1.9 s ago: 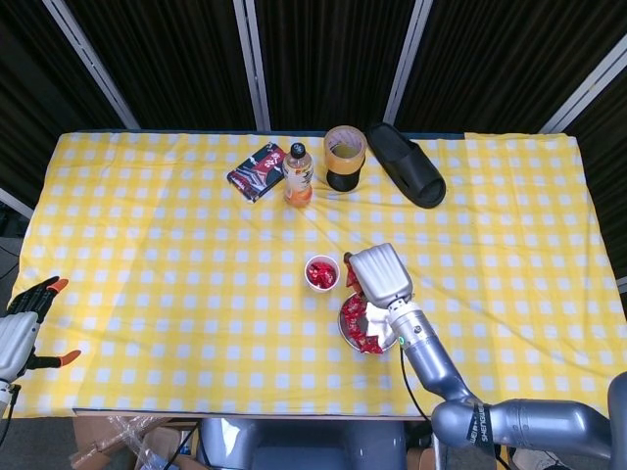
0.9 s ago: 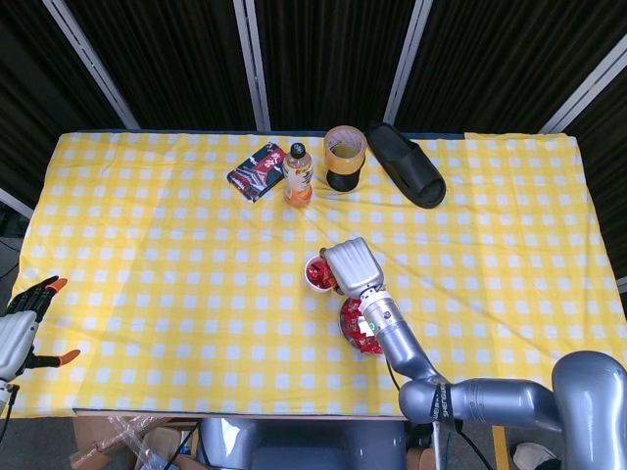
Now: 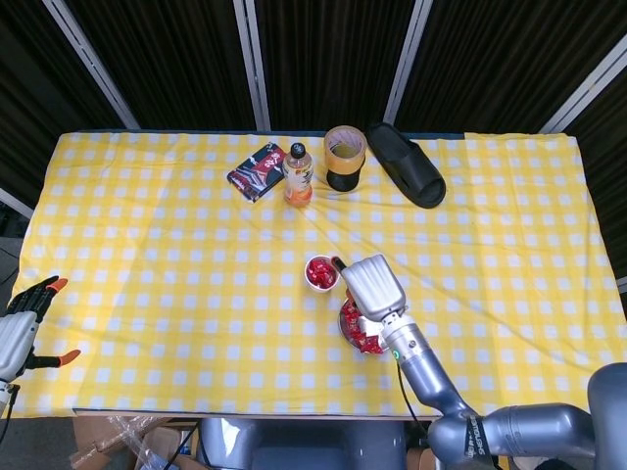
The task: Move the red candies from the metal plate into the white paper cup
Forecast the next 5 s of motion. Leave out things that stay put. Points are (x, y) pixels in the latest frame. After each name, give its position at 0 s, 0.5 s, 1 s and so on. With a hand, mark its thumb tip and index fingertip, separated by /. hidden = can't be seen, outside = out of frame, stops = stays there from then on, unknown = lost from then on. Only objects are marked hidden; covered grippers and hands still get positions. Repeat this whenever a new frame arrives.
red wrapped candy: (363, 342) (363, 342) (363, 342) (363, 342) (364, 342) (365, 343) (366, 342) (366, 340) (364, 334) (357, 311) (329, 281)
right robot hand: (349, 293)/(334, 260) (369, 328)/(356, 294) (372, 346)/(359, 317) (373, 353)/(360, 325) (372, 354)/(359, 328) (370, 352)/(358, 331) (368, 350)/(359, 333) (368, 346)/(361, 334) (364, 340)/(358, 328) (356, 317)/(352, 304) (330, 288)/(323, 273)

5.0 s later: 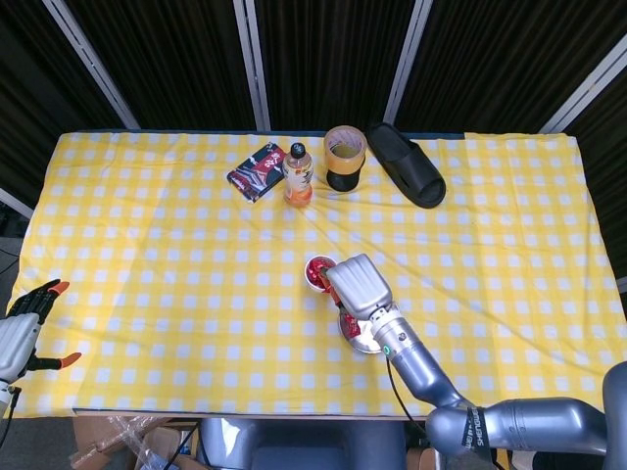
red wrapped candy: (330, 282) (317, 269) stops
right robot hand: (331, 289)/(323, 274) (319, 274)/(312, 260) (324, 277)/(313, 256) (338, 285)/(325, 259) (368, 317)/(353, 284) (370, 321)/(356, 287) (367, 320)/(356, 289) (365, 321)/(355, 294) (362, 322)/(351, 294) (361, 325)/(348, 297) (361, 327)/(348, 297)

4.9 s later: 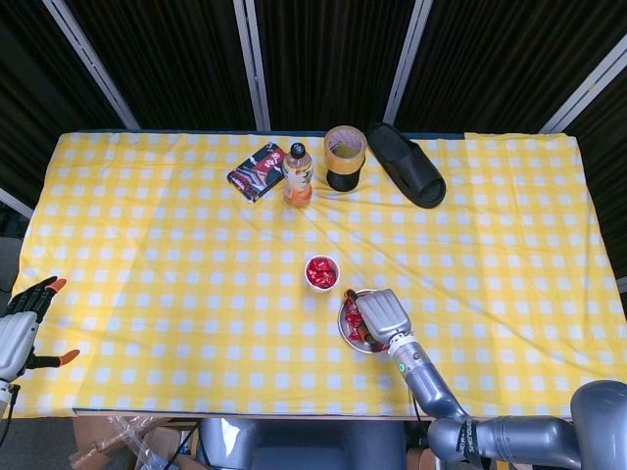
round metal plate: (369, 321) (376, 334) stops
red wrapped candy: (354, 314) (360, 318) (362, 316) (366, 317) (369, 318) (370, 320) (370, 321) (368, 312) (351, 282) (329, 267) (320, 263)
red wrapped candy: (383, 342) (386, 353) stops
right robot hand: (361, 327)/(347, 296) (364, 326)/(353, 303) (367, 323)/(359, 301) (375, 326)/(367, 304) (377, 328)/(369, 306) (374, 329)/(367, 310) (373, 328)/(368, 312) (370, 320)/(365, 303) (353, 290)/(348, 272) (332, 277)/(325, 257) (324, 274)/(316, 253)

